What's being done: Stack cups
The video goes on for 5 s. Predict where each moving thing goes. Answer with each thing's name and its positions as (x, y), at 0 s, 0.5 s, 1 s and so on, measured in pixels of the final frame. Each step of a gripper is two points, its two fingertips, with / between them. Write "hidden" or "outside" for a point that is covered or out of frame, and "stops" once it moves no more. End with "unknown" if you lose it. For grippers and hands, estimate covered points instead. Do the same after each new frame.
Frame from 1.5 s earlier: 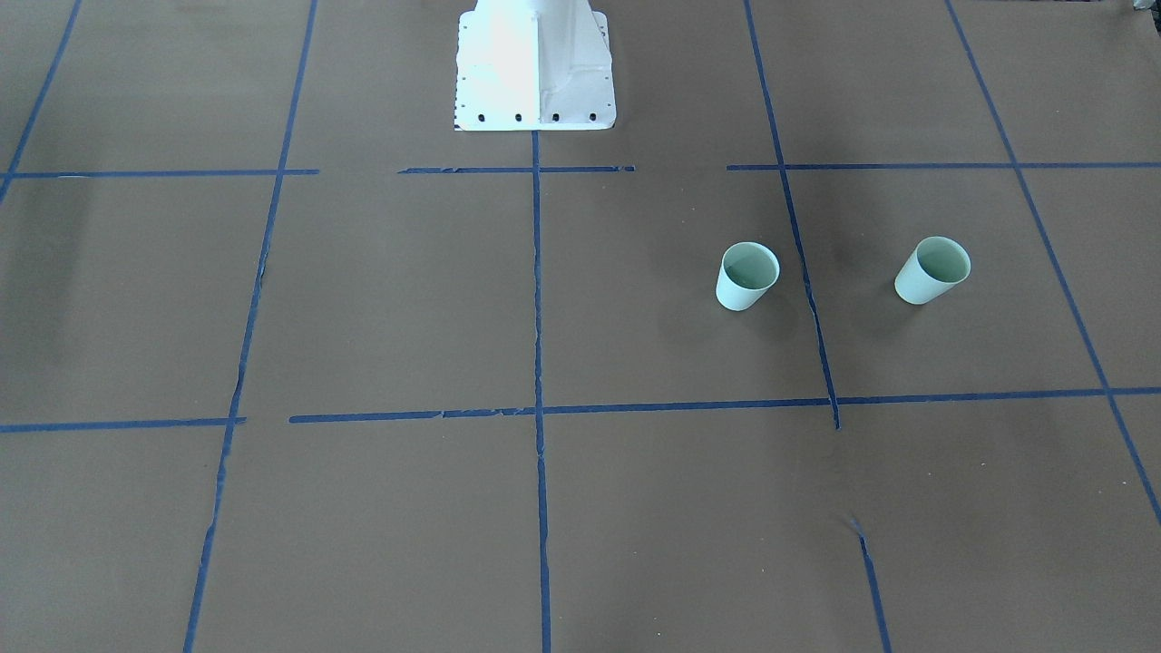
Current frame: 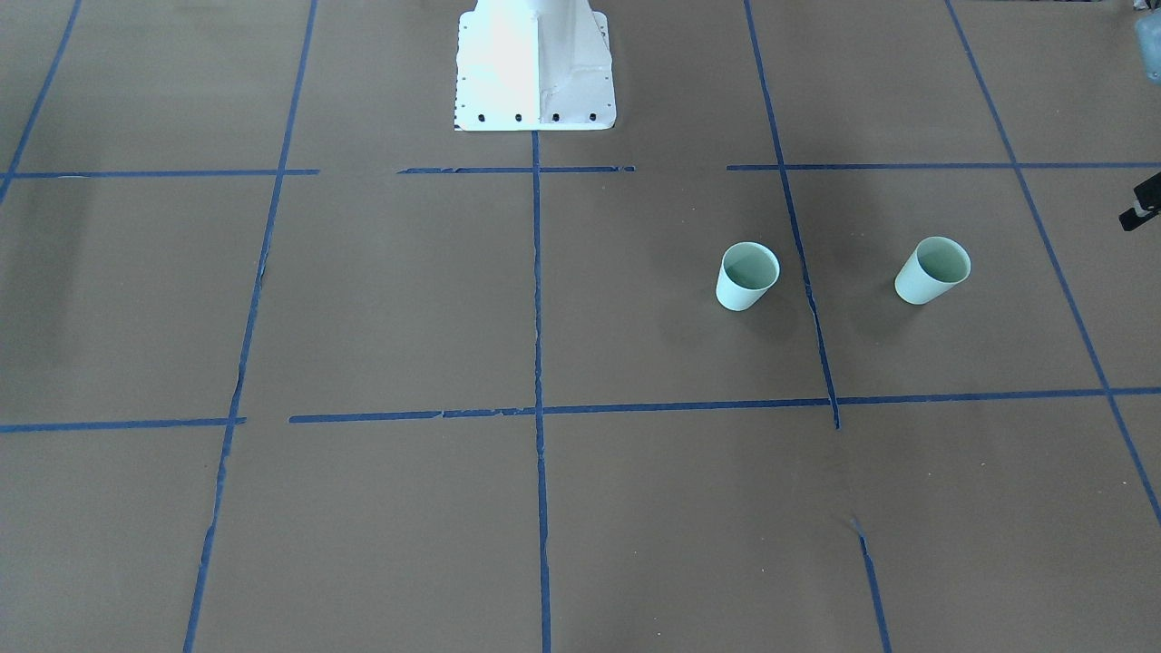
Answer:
mint green cup: (932, 268) (932, 268) (932, 268) (932, 268) (911, 262) (880, 252) (836, 249) (788, 247) (764, 250) (759, 257) (753, 264)
robot's left gripper: outside/(1102, 228) (1068, 242)/(1008, 246) (1010, 254)/(955, 260) (990, 257)/(939, 262) (942, 258)/(938, 258) (906, 244)/(905, 244) (827, 234)/(825, 235) (787, 239)/(785, 239) (782, 239)/(781, 240) (782, 238)/(779, 239) (800, 233)/(769, 242)

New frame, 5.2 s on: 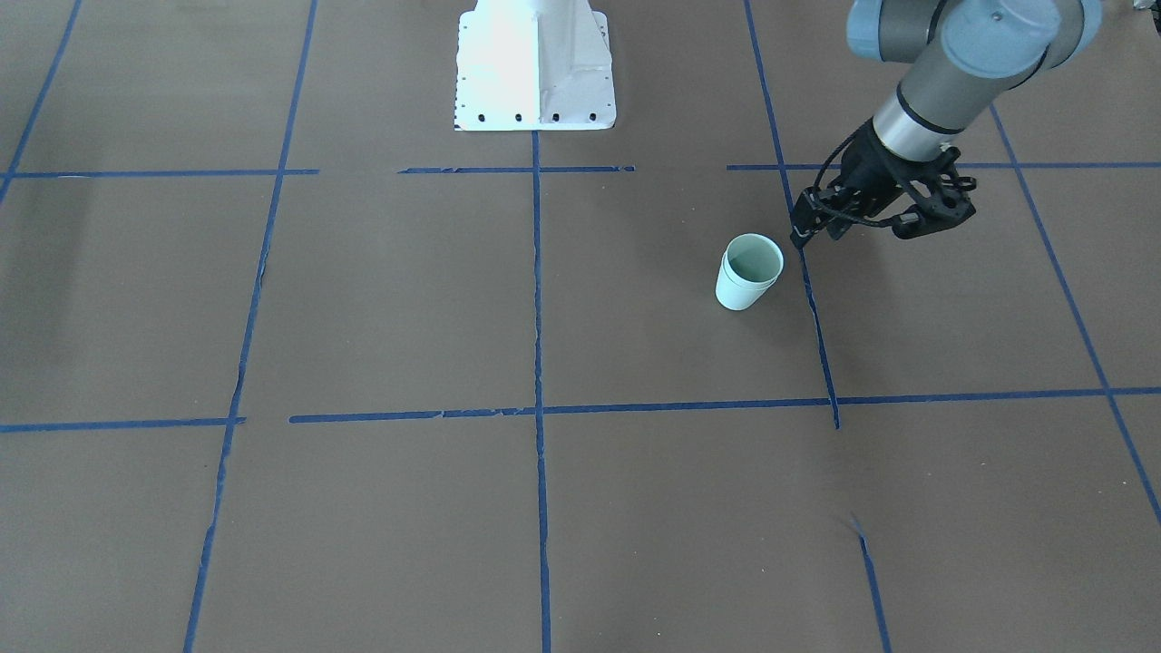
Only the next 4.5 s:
robot's left gripper: (828, 237)/(794, 245) (1016, 260)/(974, 260) outside/(1157, 257) outside outside outside outside stops

